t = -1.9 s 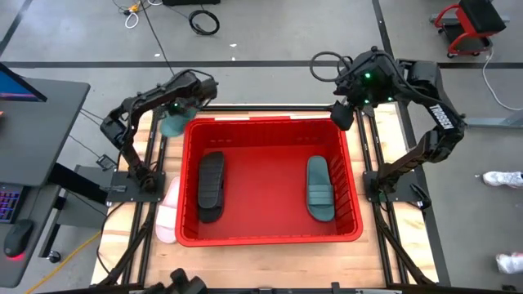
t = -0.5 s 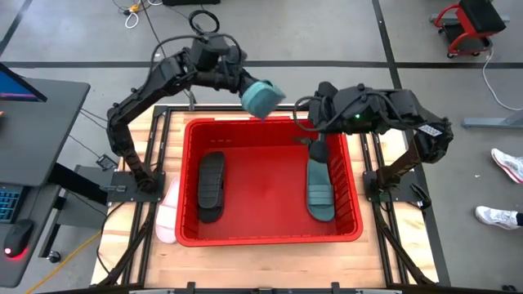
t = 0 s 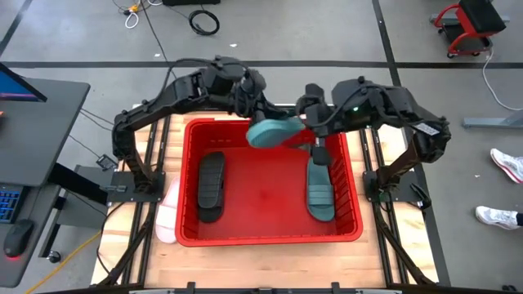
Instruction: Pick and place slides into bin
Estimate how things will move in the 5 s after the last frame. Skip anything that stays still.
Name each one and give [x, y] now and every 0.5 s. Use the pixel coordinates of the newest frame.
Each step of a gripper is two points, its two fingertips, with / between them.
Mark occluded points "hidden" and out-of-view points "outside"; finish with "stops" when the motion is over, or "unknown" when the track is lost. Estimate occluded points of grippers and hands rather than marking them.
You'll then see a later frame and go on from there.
teal slide: [276, 131] [284, 137] [287, 147] [289, 158] [296, 170] [306, 182] [314, 182] [321, 179] [326, 182] stops
robot's left gripper: [283, 112]/[283, 113] [289, 113]/[289, 114] [287, 107]/[288, 111] [249, 86]/[254, 100] [223, 92]/[229, 102] [218, 108]/[223, 118] [234, 130]/[237, 139] [235, 148]/[238, 156] [249, 166]/[251, 172] stops
robot's right gripper: [286, 147]/[283, 118] [284, 148]/[281, 131] [284, 142]/[282, 136] [295, 163]/[293, 158] [291, 163]/[288, 159] [309, 189]/[305, 185] [322, 194]/[318, 192] [323, 184]/[319, 182] [336, 189]/[332, 188] [338, 192]/[331, 189] [337, 194]/[322, 186]

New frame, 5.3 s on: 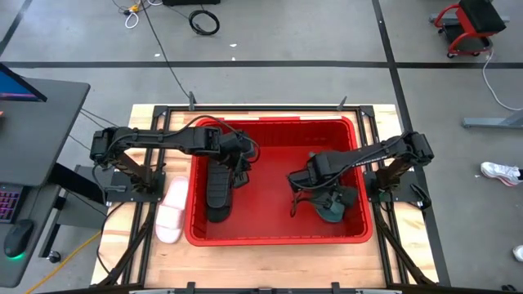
teal slide: [326, 185] [333, 181] [333, 180] [315, 177] [293, 174] [279, 172] [279, 172] [279, 172] [278, 168] [281, 173] [297, 167]
robot's left gripper: [251, 166]/[251, 168] [251, 167]/[251, 168] [251, 166]/[252, 168] [252, 166]/[252, 168] [251, 165]/[251, 165] [249, 162]/[249, 162] [238, 152]/[238, 152] [232, 144]/[232, 144] [218, 128]/[218, 129] [225, 137]/[225, 141] [252, 150]/[248, 162]
robot's right gripper: [339, 199]/[323, 191] [335, 195]/[332, 194] [335, 194]/[332, 193] [333, 199]/[324, 194] [324, 204]/[309, 187] [289, 188]/[297, 169] [280, 172]/[286, 155] [281, 165]/[287, 152] [283, 157]/[283, 157] [278, 159]/[278, 159] [288, 149]/[287, 148]

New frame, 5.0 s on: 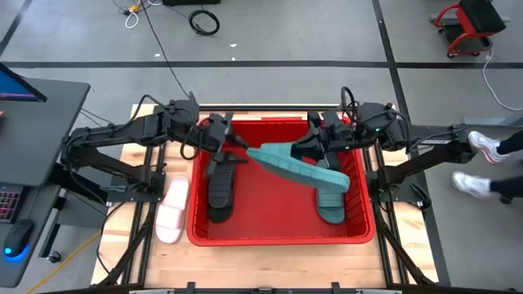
teal slide: [297, 167] [288, 163] [273, 159] [261, 146] [257, 141] [254, 136] [254, 135] [258, 137] [261, 137] [261, 142] [266, 168]
robot's left gripper: [252, 150]/[248, 162] [259, 150]/[255, 163] [245, 151]/[244, 154] [226, 135]/[226, 137] [226, 139]/[226, 140] [228, 146]/[228, 147] [230, 146]/[230, 147] [229, 152]/[228, 154] [228, 150]/[227, 152] [229, 154]/[228, 156] [237, 173]/[237, 175]
robot's right gripper: [288, 149]/[287, 148] [279, 145]/[279, 144] [280, 139]/[278, 131] [294, 146]/[295, 116] [289, 150]/[288, 124] [285, 135]/[285, 110] [283, 139]/[283, 114] [287, 142]/[289, 115] [302, 143]/[302, 120] [294, 142]/[292, 123] [290, 172]/[289, 157]

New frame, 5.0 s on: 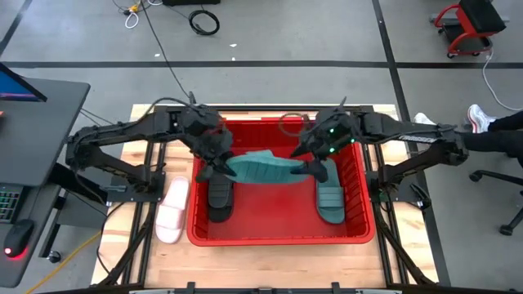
teal slide: [266, 168] [261, 163] [267, 165] [272, 166] [275, 166] [293, 170] [321, 178] [331, 184] stops
robot's left gripper: [237, 173]/[237, 175] [238, 169]/[238, 170] [243, 164]/[243, 165] [246, 176]/[246, 178] [249, 173]/[248, 177] [229, 147]/[228, 161] [231, 139]/[231, 153] stops
robot's right gripper: [290, 172]/[289, 157] [294, 167]/[293, 146] [291, 161]/[292, 135] [289, 175]/[289, 152] [288, 177]/[289, 170] [303, 169]/[306, 167] [322, 185]/[325, 186] [326, 188]/[330, 189] [321, 187]/[328, 188] [320, 182]/[329, 182] [325, 184]/[336, 182]

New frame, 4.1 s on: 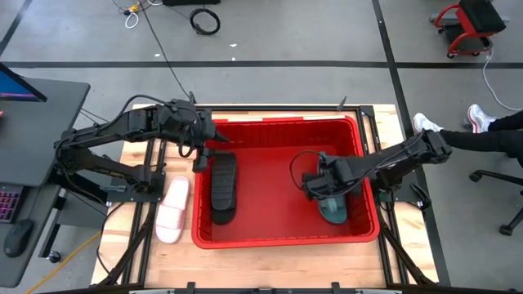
teal slide: [332, 190] [332, 190] [332, 190] [332, 190] [332, 190] [332, 190] [331, 190] [325, 190] [317, 189] stops
robot's left gripper: [230, 141]/[229, 153] [228, 142]/[227, 153] [229, 140]/[228, 151] [234, 142]/[234, 152] [241, 141]/[242, 150] [248, 155]/[248, 161] [245, 155]/[245, 159] [242, 154]/[242, 157] [242, 155]/[242, 156] [245, 159]/[246, 160] [249, 160]/[249, 160]
robot's right gripper: [321, 186]/[328, 186] [319, 182]/[329, 182] [325, 183]/[337, 182] [334, 184]/[346, 181] [334, 181]/[345, 176] [330, 182]/[339, 176] [339, 183]/[344, 176] [339, 182]/[341, 173] [336, 181]/[337, 172] [309, 179]/[308, 169] [295, 190]/[293, 181]

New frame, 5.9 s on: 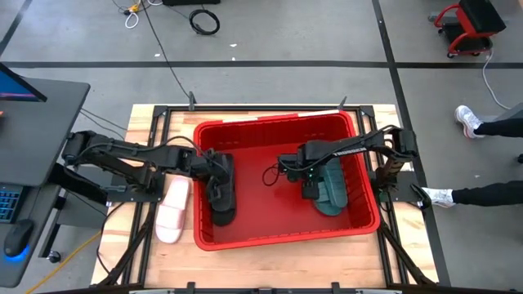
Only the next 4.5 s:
robot's left gripper: [226, 179]/[226, 179] [224, 173]/[224, 173] [222, 168]/[222, 168] [222, 167]/[222, 167] [222, 167]/[222, 167] [224, 167]/[224, 167] stops
robot's right gripper: [313, 185]/[312, 176] [301, 182]/[301, 173] [303, 176]/[303, 168] [310, 172]/[311, 164] [335, 165]/[336, 156] [330, 174]/[329, 165] [321, 169]/[325, 161] [330, 179]/[341, 169] [332, 177]/[337, 173] [325, 172]/[329, 169]

